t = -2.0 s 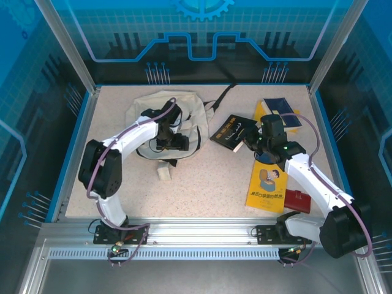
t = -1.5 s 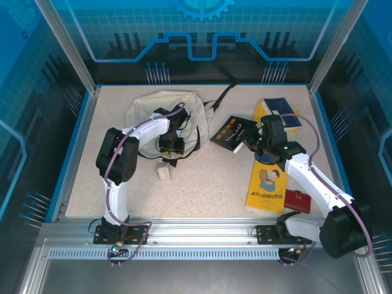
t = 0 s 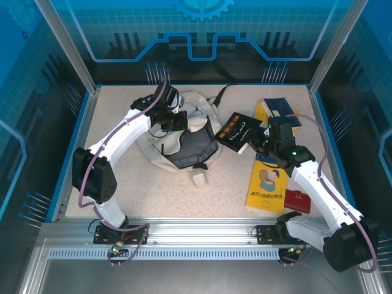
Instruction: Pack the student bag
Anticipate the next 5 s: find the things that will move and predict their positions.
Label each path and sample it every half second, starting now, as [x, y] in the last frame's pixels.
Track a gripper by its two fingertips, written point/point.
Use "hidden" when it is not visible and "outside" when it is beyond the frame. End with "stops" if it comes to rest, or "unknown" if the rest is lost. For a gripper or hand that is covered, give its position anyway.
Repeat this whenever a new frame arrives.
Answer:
beige backpack: [179, 131] [183, 133] [183, 134] [182, 133] [180, 133] [179, 132] [176, 137] [174, 140] stops
black book with orange lettering: [238, 132] [217, 140] [200, 128] [196, 126] [191, 124] [186, 123] hidden hidden hidden hidden hidden
yellow book with cartoon cover: [268, 186] [268, 186] [268, 186] [268, 186] [268, 186] [268, 186] [268, 186] [266, 186] [259, 183] [254, 181] [253, 181]
robot's left gripper: [185, 127]/[186, 127] [194, 115]/[195, 115] [195, 118]/[196, 117] [193, 114]/[193, 114] [188, 114]/[188, 114] [180, 120]/[180, 120] [163, 127]/[172, 126] [165, 128]/[180, 123] [179, 135]/[194, 129] [213, 155]/[226, 152] [233, 168]/[240, 167]
robot's right gripper: [246, 135]/[248, 137] [229, 142]/[230, 143] [212, 130]/[213, 132] [190, 122]/[191, 124] [185, 124]/[192, 132] [210, 131]/[221, 139] [242, 157]/[261, 162] [236, 173]/[255, 178] [223, 165]/[240, 170] [256, 172]/[274, 180] [258, 178]/[270, 184]

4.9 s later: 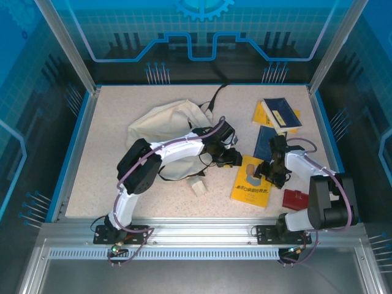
yellow book with cartoon cover: [254, 181] [252, 180] [250, 179] [248, 178] [238, 171] [222, 161] [206, 150] [201, 146] [202, 147] [204, 148] [204, 140]
thin blue book with yellow label: [269, 145] [269, 145] [269, 145] [269, 145] [266, 145] [262, 145] [257, 145] stops
robot's left gripper: [231, 166]/[239, 166] [236, 172]/[241, 172] [234, 170]/[238, 171] [233, 170]/[238, 171] [212, 136]/[226, 134] [188, 138]/[203, 130] [167, 137]/[181, 126] [175, 148]/[185, 137] [185, 156]/[193, 148] [190, 152]/[194, 147] [193, 149]/[195, 147]
robot's right gripper: [258, 178]/[271, 185] [259, 179]/[268, 183] [260, 178]/[266, 180] [263, 176]/[263, 176] [255, 154]/[255, 154] [236, 130]/[236, 130] [204, 124]/[204, 124] [207, 134]/[220, 136] [210, 142]/[218, 143] [210, 144]/[216, 145] [210, 145]/[217, 147]

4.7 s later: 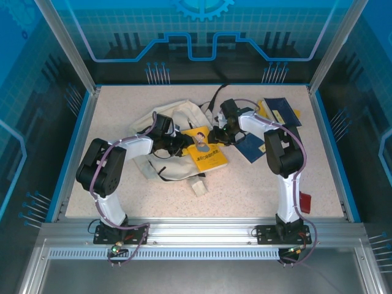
yellow book with cartoon cover: [205, 149] [203, 135] [202, 121] [200, 107] [200, 108] [209, 114] [235, 124] [251, 127] [252, 130] [252, 132] [249, 135]
robot's left gripper: [191, 150]/[195, 146] [193, 146]/[195, 144] [189, 121]/[191, 119] [191, 109]/[191, 107] [190, 111]/[190, 108] [188, 120]/[190, 113] [177, 138]/[191, 132] [187, 159]/[202, 156] [191, 166]/[202, 165] [196, 160]/[197, 160] [188, 134]/[188, 134]
robot's right gripper: [209, 144]/[216, 145] [213, 144]/[223, 147] [220, 127]/[232, 137] [215, 120]/[219, 134] [215, 114]/[215, 124] [216, 122]/[216, 124] [247, 124]/[248, 126] [259, 132]/[260, 134] [259, 134]/[261, 136] [259, 135]/[261, 137] [255, 138]/[257, 140]

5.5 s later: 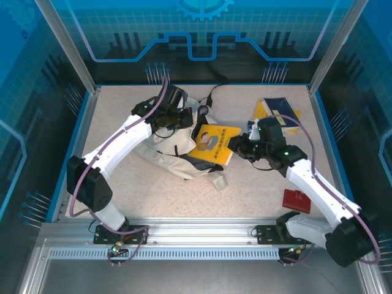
beige backpack: [183, 140] [182, 140] [182, 141] [181, 141] [180, 142] [180, 144] [179, 145] stops
yellow book with cartoon cover: [214, 144] hidden hidden hidden hidden [183, 135] hidden hidden hidden hidden hidden
thin blue book with yellow label: [255, 145] [255, 145] [255, 145] [255, 145] [255, 145] [255, 145] [255, 149] [254, 157] [254, 164] stops
robot's left gripper: [190, 121]/[191, 121] [190, 120]/[190, 120] [190, 121]/[191, 120] [190, 120]/[190, 120] [188, 123]/[189, 122] [174, 131]/[175, 131] [168, 133]/[174, 133] [169, 128]/[184, 127] [197, 140]/[211, 139] [228, 157]/[239, 157] [236, 165]/[243, 165]
robot's right gripper: [227, 145]/[229, 146] [208, 137]/[210, 138] [191, 134]/[193, 135] [187, 129]/[193, 138] [198, 136]/[207, 146] [230, 132]/[241, 141] [235, 133]/[247, 137] [238, 147]/[249, 149] [242, 159]/[256, 163] [260, 162]/[271, 167] [259, 164]/[268, 168]

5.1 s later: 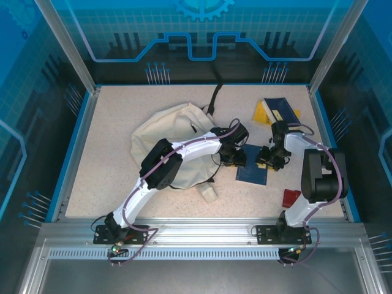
thin blue book with yellow label: [254, 164] [252, 165] [257, 161] [255, 154] [230, 136] [212, 131] [210, 127] [205, 118] [202, 109] [202, 105] [210, 110]
robot's left gripper: [236, 166]/[242, 167] [236, 167]/[240, 167] [236, 167]/[241, 167] [221, 139]/[237, 136] [199, 143]/[213, 133] [204, 135]/[211, 124] [206, 129]/[208, 126] [201, 120]/[202, 119] [196, 109]/[197, 108] [199, 105]/[200, 103] [199, 110]/[200, 106]
robot's right gripper: [259, 164]/[268, 168] [261, 165]/[266, 166] [264, 162]/[264, 162] [260, 147]/[260, 147] [237, 131]/[237, 131] [225, 127]/[225, 127] [228, 126]/[228, 126] [231, 127]/[242, 136] [215, 123]/[221, 137] [214, 113]/[215, 126] [212, 117]/[212, 120]

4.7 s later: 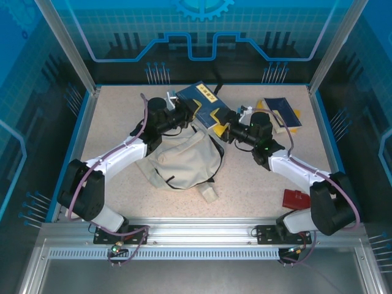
thin blue book with yellow label: [203, 105] [215, 114] [244, 116] [254, 120] [255, 124] [255, 126] [250, 131] [226, 140] [206, 142] [199, 137] hidden
robot's left gripper: [200, 106]/[200, 105] [197, 117]/[201, 106] [181, 143]/[195, 134] [193, 167]/[209, 164] [199, 169]/[207, 169] [202, 164]/[203, 164] [187, 128]/[187, 128] [189, 122]/[190, 122] stops
robot's right gripper: [212, 114]/[212, 124] [218, 121]/[218, 122] [250, 122]/[251, 123] [259, 129]/[260, 130] [258, 131]/[260, 132] [259, 132]/[260, 133] [256, 137]/[257, 139] [233, 148]/[234, 149] [212, 148]/[213, 149] [198, 140]/[199, 141] [188, 141]/[195, 149]

